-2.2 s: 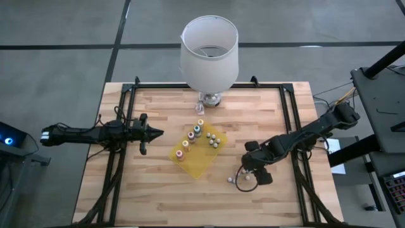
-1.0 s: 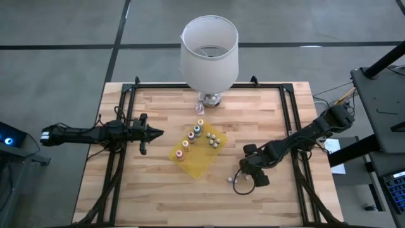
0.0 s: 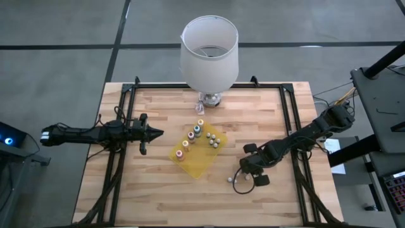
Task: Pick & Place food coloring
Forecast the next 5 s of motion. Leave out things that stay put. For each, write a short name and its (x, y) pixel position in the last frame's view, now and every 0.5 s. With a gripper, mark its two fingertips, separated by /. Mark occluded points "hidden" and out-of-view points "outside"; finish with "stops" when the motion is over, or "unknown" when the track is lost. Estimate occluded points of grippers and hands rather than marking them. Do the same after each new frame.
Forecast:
robot's right gripper: (249, 170)/(248, 169) (245, 163)/(244, 161) (228, 159)/(227, 157) (212, 155)/(212, 153) (203, 145)/(203, 143) (203, 140)/(203, 138) (204, 140)/(205, 138) (205, 141)/(206, 139) (205, 141)/(206, 139) (205, 142)/(207, 137) (205, 141)/(208, 136)

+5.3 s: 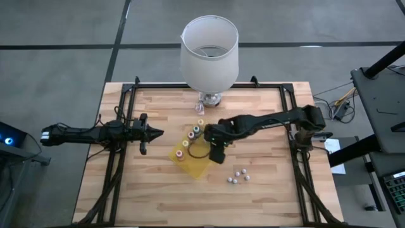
robot's right gripper: (212, 148)/(214, 142) (227, 167)/(226, 160) (240, 174)/(239, 165) (247, 177)/(245, 168) (248, 180)/(249, 171) stops

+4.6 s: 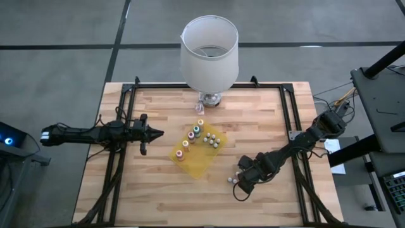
robot's right gripper: (246, 179)/(250, 172) (246, 179)/(251, 172) (248, 177)/(250, 174) (247, 176)/(248, 174) (231, 171)/(231, 169) (217, 164)/(217, 161) (203, 156)/(203, 154) (207, 154)/(206, 152) (203, 146)/(204, 144) stops

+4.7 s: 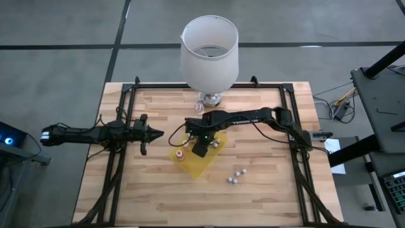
robot's right gripper: (202, 145)/(203, 143) (202, 142)/(203, 140) (201, 143)/(202, 141) (202, 145)/(203, 143) (202, 145)/(202, 143) (202, 146)/(202, 142) (202, 146)/(203, 143) (202, 146)/(202, 142) (206, 158)/(205, 153) (226, 165)/(225, 158) (242, 172)/(243, 162)

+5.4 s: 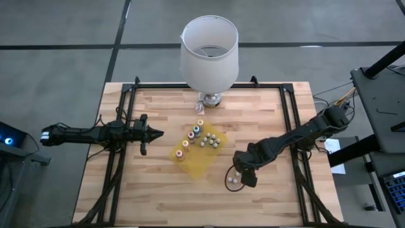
robot's right gripper: (245, 175)/(247, 165) (245, 173)/(249, 164) (243, 174)/(247, 165) (242, 174)/(245, 165) (242, 175)/(245, 166) (243, 172)/(244, 169) (244, 169)/(245, 166) (231, 165)/(231, 162) (221, 161)/(222, 159) (208, 157)/(209, 154) (209, 153)/(210, 150)

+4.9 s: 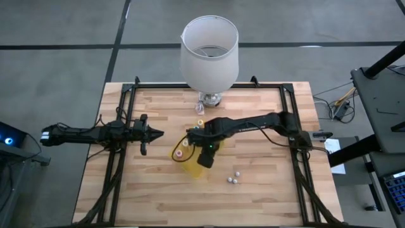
robot's right gripper: (208, 154)/(209, 151) (210, 152)/(211, 150) (207, 146)/(208, 144) (207, 145)/(209, 143) (207, 146)/(208, 144) (208, 148)/(209, 146) (207, 148)/(208, 146) (207, 148)/(208, 146) (207, 148)/(208, 146) (206, 149)/(209, 145) (203, 148)/(206, 144)

